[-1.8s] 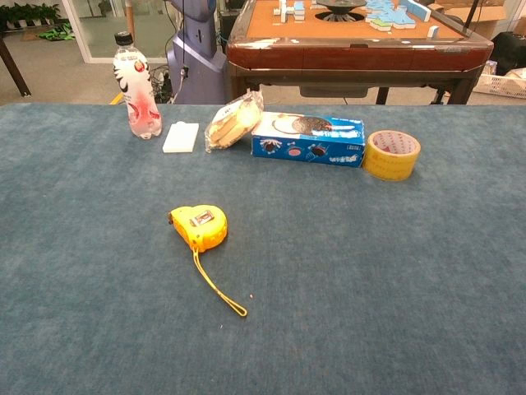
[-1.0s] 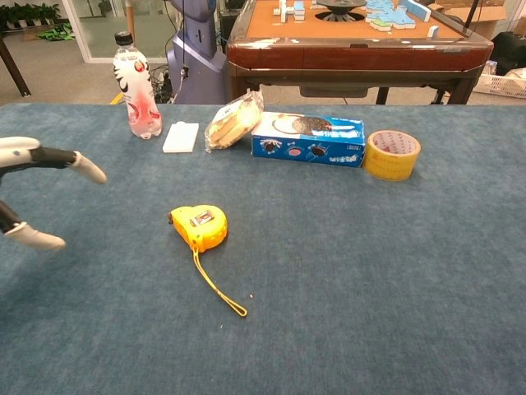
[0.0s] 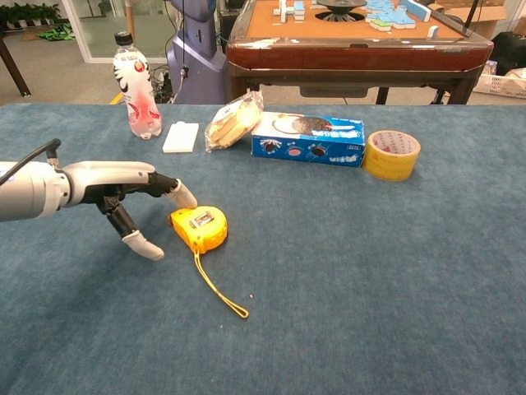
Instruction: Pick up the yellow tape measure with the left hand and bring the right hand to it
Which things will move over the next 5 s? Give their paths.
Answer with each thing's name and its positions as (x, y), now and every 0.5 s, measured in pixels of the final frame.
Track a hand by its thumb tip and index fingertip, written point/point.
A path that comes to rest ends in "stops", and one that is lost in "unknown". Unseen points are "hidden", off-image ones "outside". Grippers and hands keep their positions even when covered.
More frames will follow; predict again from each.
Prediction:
yellow tape measure: (201, 230) (202, 242) (202, 248) (202, 248) (202, 248) (186, 234) (159, 219) (121, 216) (110, 216) (108, 216) (97, 224)
left robot hand: (162, 256)/(195, 207) (139, 288)/(185, 233) (165, 257)/(208, 196) (211, 255)/(247, 191) (227, 260)/(257, 196) (212, 242)/(234, 181) (189, 215)/(199, 160) (149, 201)/(157, 154) (138, 204)/(141, 176) (143, 197)/(135, 184) (129, 196)/(114, 190)

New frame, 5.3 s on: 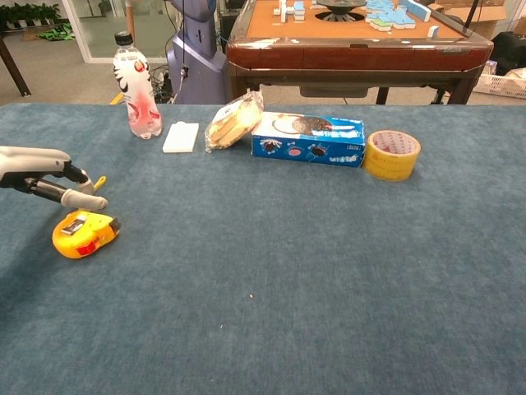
yellow tape measure: (84, 234) (81, 235) (81, 235) (81, 235) (81, 232) (85, 210) (106, 162) (140, 118) (175, 88) (188, 83) (194, 84)
left robot hand: (106, 203)/(90, 195) (78, 220)/(87, 193) (55, 252)/(98, 198) (59, 262)/(98, 211) (71, 258)/(98, 213) (82, 233)/(98, 191) (102, 187)/(115, 138) (135, 147)/(147, 90) (171, 119)/(179, 57) (186, 115)/(194, 50) (193, 118)/(202, 51)
right robot hand: outside outside outside outside outside outside outside (409, 70)/(383, 23) (294, 73)/(276, 33) (245, 78)/(232, 40) (222, 84)/(215, 46)

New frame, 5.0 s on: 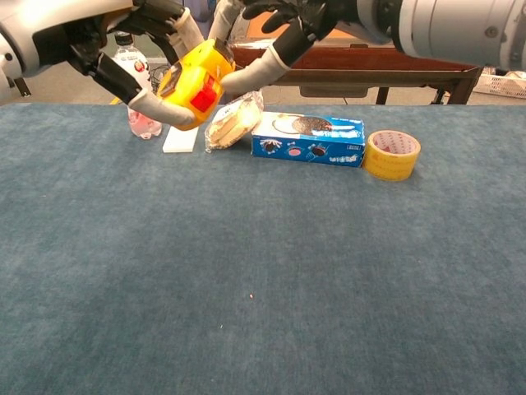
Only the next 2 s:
yellow tape measure: (194, 84) (190, 90) (185, 95) (185, 98) (180, 100)
left robot hand: (193, 118)/(202, 51) (189, 123)/(198, 56) (183, 127)/(193, 61) (183, 129)/(194, 64) (177, 131)/(187, 67)
right robot hand: (222, 84)/(215, 46) (226, 82)/(221, 54) (228, 70)/(227, 57) (231, 65)/(236, 55) (238, 61)/(245, 52)

